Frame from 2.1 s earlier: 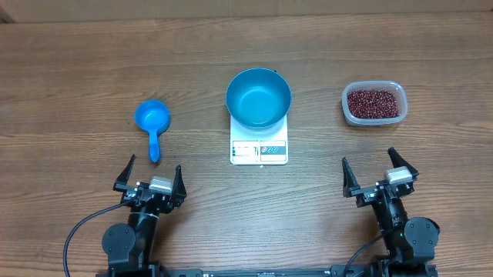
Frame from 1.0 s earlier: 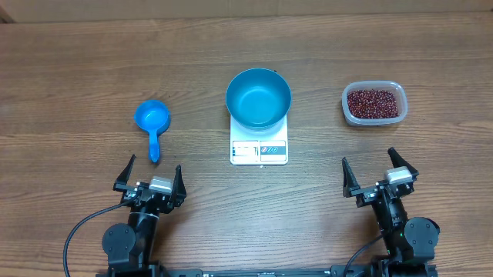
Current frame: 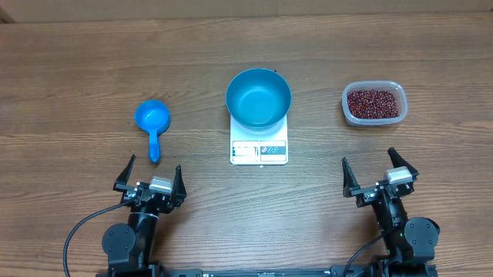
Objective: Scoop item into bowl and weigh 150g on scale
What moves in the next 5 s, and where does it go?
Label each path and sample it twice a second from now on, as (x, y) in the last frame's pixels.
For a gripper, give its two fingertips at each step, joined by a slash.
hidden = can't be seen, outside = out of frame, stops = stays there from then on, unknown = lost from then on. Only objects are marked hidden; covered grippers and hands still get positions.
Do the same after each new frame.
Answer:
robot's left gripper: (136, 157)/(177, 167) (136, 157)/(177, 167) (133, 157)/(175, 166) (145, 156)/(186, 169) (147, 154)/(189, 167) (143, 155)/(185, 165) (141, 155)/(184, 165) (140, 138)/(182, 147) (139, 109)/(179, 109) (126, 111)/(155, 100) (125, 122)/(142, 114)

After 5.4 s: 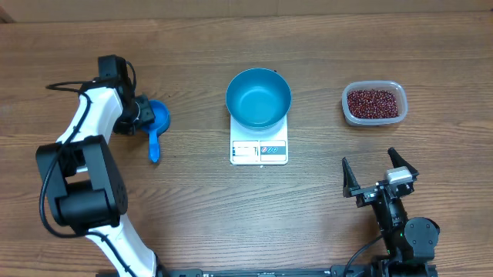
blue measuring scoop: (153, 123) (150, 111) (157, 91) (197, 93) (213, 92) (210, 90) (212, 90) (214, 91) (217, 89) stops
robot's left gripper: (136, 125)/(148, 120) (144, 124)/(144, 124) (134, 76)/(134, 76) (198, 101)/(198, 101) (193, 101)/(193, 101) (191, 101)/(191, 101) (197, 103)/(197, 103) (198, 104)/(198, 103) (206, 106)/(206, 106) (208, 103)/(208, 103) (211, 105)/(211, 105)
robot's right gripper: (346, 159)/(388, 149) (346, 159)/(388, 149) (346, 159)/(388, 149) (346, 159)/(388, 149) (335, 166)/(370, 147) (338, 149)/(364, 131) (312, 102)/(323, 107) (284, 104)/(290, 110) (257, 95)/(263, 96) (250, 95)/(256, 97) (239, 104)/(244, 106)

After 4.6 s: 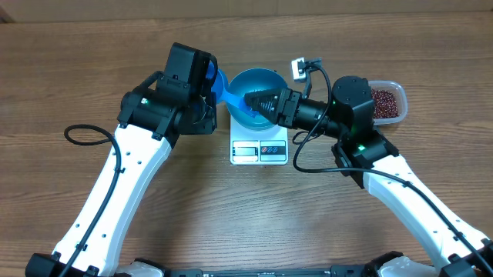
blue measuring scoop: (220, 88) (220, 90) (223, 93) (226, 95) (227, 95) (231, 99) (275, 94) (334, 96) (367, 118) (376, 112) (381, 82)
robot's left gripper: (210, 104)/(210, 104) (210, 106)/(210, 106) (213, 108)/(213, 108) (217, 110)/(217, 110) (217, 112)/(217, 108) (215, 129)/(217, 90) (204, 127)/(220, 87) (200, 117)/(235, 94) (214, 111)/(248, 103) (217, 107)/(256, 103) (224, 108)/(265, 110)
robot's right gripper: (247, 99)/(253, 101) (237, 105)/(242, 106) (234, 105)/(238, 106) (235, 105)/(238, 105) (237, 104)/(237, 104) (241, 106)/(241, 106) (286, 99)/(286, 99) (344, 101)/(344, 101) (380, 134)/(380, 134) (365, 130)/(365, 130) (390, 92)/(390, 92)

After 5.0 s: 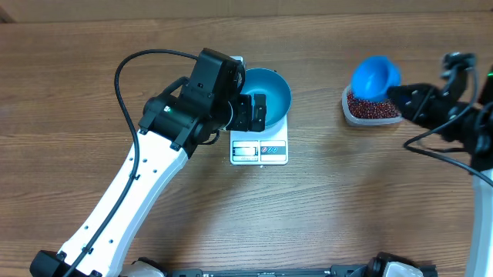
blue measuring scoop: (381, 82) (394, 97) (395, 95) stops
robot's left gripper: (224, 108)/(265, 110) (259, 130)/(271, 131) (265, 147)/(265, 147) (263, 147)/(263, 147) (268, 151)/(268, 151) (267, 151)/(267, 151) (267, 149)/(267, 149) (270, 159)/(270, 159) (267, 148)/(267, 148) stops
robot's right gripper: (390, 92)/(390, 92) (400, 106)/(400, 106) (401, 104)/(401, 104) stops

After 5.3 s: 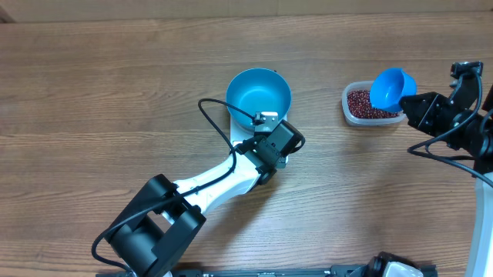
robot's left gripper: (265, 145)/(265, 145) (265, 146)/(265, 146) (264, 146)/(265, 146) (264, 147)/(264, 147) (264, 147)/(264, 147) (264, 146)/(264, 146) (267, 147)/(267, 147) (272, 135)/(272, 135) (270, 150)/(270, 150) (266, 150)/(266, 150) (264, 147)/(264, 147)

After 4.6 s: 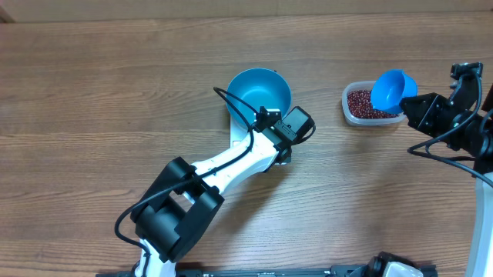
robot's left gripper: (265, 149)/(265, 149) (264, 147)/(264, 147) (271, 139)/(271, 139) (268, 133)/(269, 133) (225, 129)/(225, 129) (234, 154)/(234, 154) (229, 158)/(229, 158) (222, 155)/(222, 156) (222, 160)/(222, 160) (213, 150)/(234, 169) (211, 146)/(237, 170)

